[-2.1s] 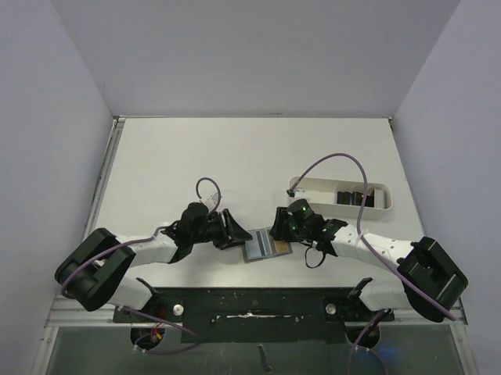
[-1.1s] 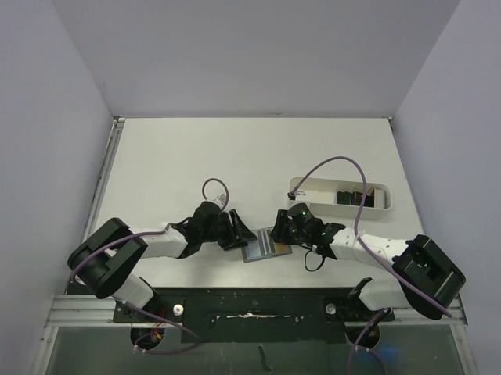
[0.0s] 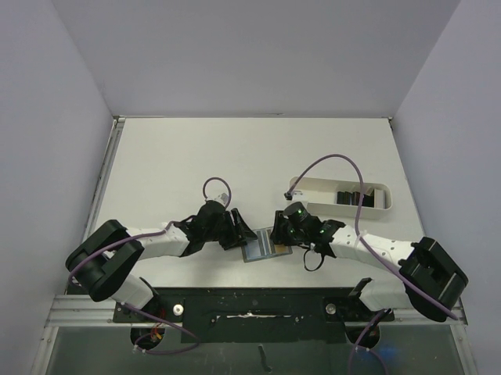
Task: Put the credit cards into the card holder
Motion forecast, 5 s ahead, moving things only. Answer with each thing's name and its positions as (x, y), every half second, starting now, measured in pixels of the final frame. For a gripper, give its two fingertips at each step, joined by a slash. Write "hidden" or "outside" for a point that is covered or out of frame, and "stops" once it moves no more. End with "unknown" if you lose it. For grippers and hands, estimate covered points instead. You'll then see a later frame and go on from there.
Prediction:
robot's left gripper: (247, 242)/(256, 238) (247, 242)/(256, 237) (246, 243)/(255, 238) (245, 242)/(254, 237) (248, 240)/(255, 236) (254, 235)/(256, 234) (259, 233)/(262, 231) (269, 229)/(273, 227) (268, 228)/(276, 224) (251, 226)/(266, 224) (231, 226)/(247, 225)
robot's right gripper: (272, 237)/(280, 237) (265, 238)/(266, 238) (262, 242)/(262, 242) (261, 242)/(261, 242) (261, 242)/(261, 242) (262, 241)/(263, 241) (265, 236)/(269, 236) (288, 222)/(293, 222) (318, 204)/(326, 206) (363, 188)/(373, 191) (369, 198)/(380, 201)

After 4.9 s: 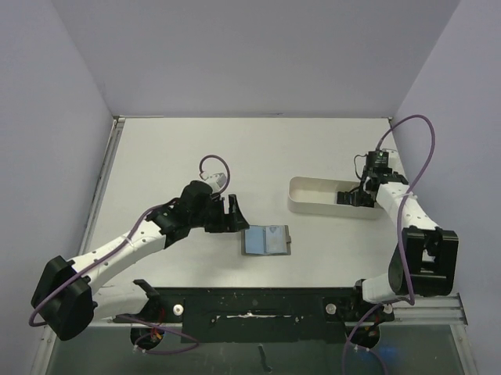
black credit card: hidden hidden hidden hidden hidden (315, 188) (293, 199) (274, 207) (269, 210) (273, 209) (284, 210)
robot's left gripper: (231, 226)/(248, 226) (227, 234)/(243, 233) (226, 233)/(242, 232) (227, 236)/(242, 234) (228, 238)/(241, 235) (247, 227)/(253, 224) (258, 216)/(259, 213) (263, 215)/(262, 213) (262, 218)/(262, 218) (259, 222)/(259, 222) (258, 223)/(258, 223)
robot's right gripper: (369, 197)/(380, 200) (374, 200)/(383, 202) (377, 200)/(380, 200) (376, 195)/(376, 195) (366, 183)/(366, 183) (330, 184)/(330, 184) (293, 201)/(293, 201) (274, 209)/(274, 209) (272, 212)/(274, 211) (280, 209)/(280, 209) (289, 207)/(289, 207)

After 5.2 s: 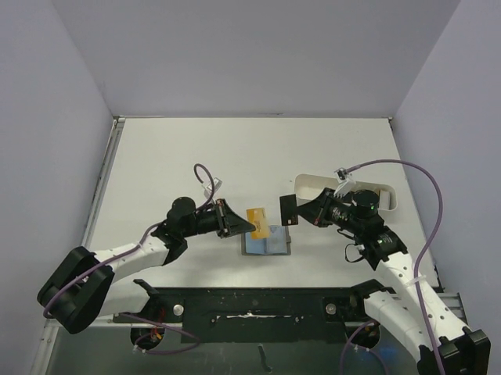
black credit card: (289, 210) (293, 221) (287, 233) (287, 234) stops
gold credit card: (258, 223) (258, 233) (261, 242) (261, 242) (262, 242) (262, 241) (262, 241) (263, 240) (264, 239) stops
robot's left gripper: (255, 227)/(255, 227) (257, 239)/(257, 239) (259, 245)/(259, 245) (260, 245)/(260, 245) (260, 246)/(260, 246) (260, 245)/(260, 245) (259, 244)/(259, 244) (259, 244)/(259, 244) (261, 242)/(261, 242) stops
robot's right gripper: (296, 209)/(296, 209) (299, 222)/(299, 222) (291, 231)/(291, 231) (293, 234)/(293, 234) stops

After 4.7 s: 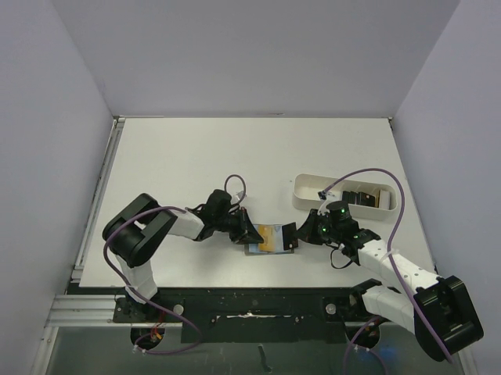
grey card holder with blue sleeves: (269, 239) (269, 239) (269, 239) (269, 239) (265, 237) (260, 235) (255, 234) (250, 233) (246, 232) (243, 232) (240, 231)
black credit card: (289, 236) (291, 237) (300, 237) (298, 239) (297, 238) (295, 237) (292, 238) (291, 238) (289, 238) (287, 237) (285, 237)
gold credit card: (266, 238) (266, 238) (266, 237) (265, 237) (262, 235) (258, 233) (253, 232) (248, 231) (245, 230) (241, 229) (238, 229)
robot's left gripper: (263, 241)/(263, 241) (262, 242)/(264, 241) (264, 236)/(267, 235) (264, 235)/(269, 233) (259, 233)/(266, 231) (257, 231)/(265, 228) (251, 228)/(261, 226) (247, 227)/(259, 225) (244, 226)/(256, 225) (241, 227)/(253, 224) (236, 225)/(248, 222)

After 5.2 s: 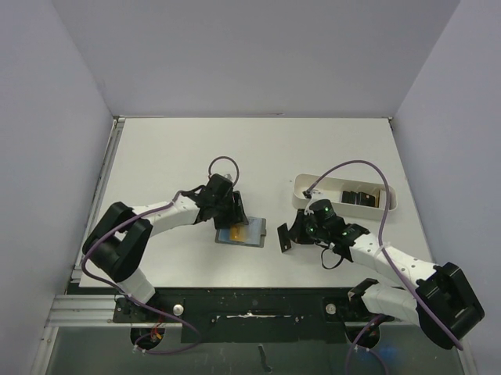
grey card holder with blue sleeves: (240, 231) (240, 231) (243, 231) (247, 231) (251, 232) stops
black credit card: (284, 237) (282, 236) (278, 235) (275, 234) (277, 233) (284, 231) stops
gold credit card: (238, 229) (238, 229) (242, 230) (248, 231) (253, 233) (256, 235) (257, 235) (257, 235) hidden hidden (258, 230)
robot's left gripper: (235, 226)/(246, 223) (233, 226)/(243, 223) (237, 225)/(246, 223) (242, 226)/(252, 225) (252, 229)/(262, 227) (250, 230)/(261, 227) (248, 226)/(258, 225) (257, 251)/(263, 252) (259, 252)/(264, 253) (259, 246)/(264, 247) (248, 235)/(258, 235)
robot's right gripper: (287, 235)/(287, 235) (285, 235)/(285, 235) (283, 232)/(283, 232) (274, 232)/(274, 232) (281, 230)/(281, 230) (289, 228)/(289, 228) stops

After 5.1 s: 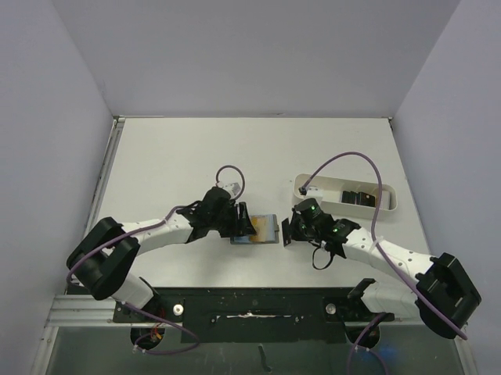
black credit card: (286, 232) (283, 232) (281, 232) (280, 232) (280, 233) (280, 233) (279, 235) (279, 235) (282, 224) (269, 215) (272, 220)
gold credit card: (258, 230) (257, 230) (256, 230) (256, 230) (255, 230) (255, 228) (254, 226) (253, 224) stops
robot's left gripper: (245, 234)/(256, 234) (248, 236)/(256, 234) (252, 238)/(258, 235) (252, 239)/(258, 236) (255, 244)/(262, 241) (257, 242)/(264, 238) (259, 237)/(265, 234) (255, 232)/(263, 228) (240, 223)/(246, 219) (240, 228)/(246, 224) (241, 229)/(247, 225)
robot's right gripper: (288, 230)/(288, 230) (285, 230)/(285, 230) (283, 230)/(283, 230) (283, 231)/(283, 231) (283, 231)/(283, 231) (283, 231)/(283, 231) (281, 233)/(281, 233) (282, 234)/(282, 234) (286, 220)/(286, 220) (273, 212)/(273, 212) (277, 219)/(277, 219)

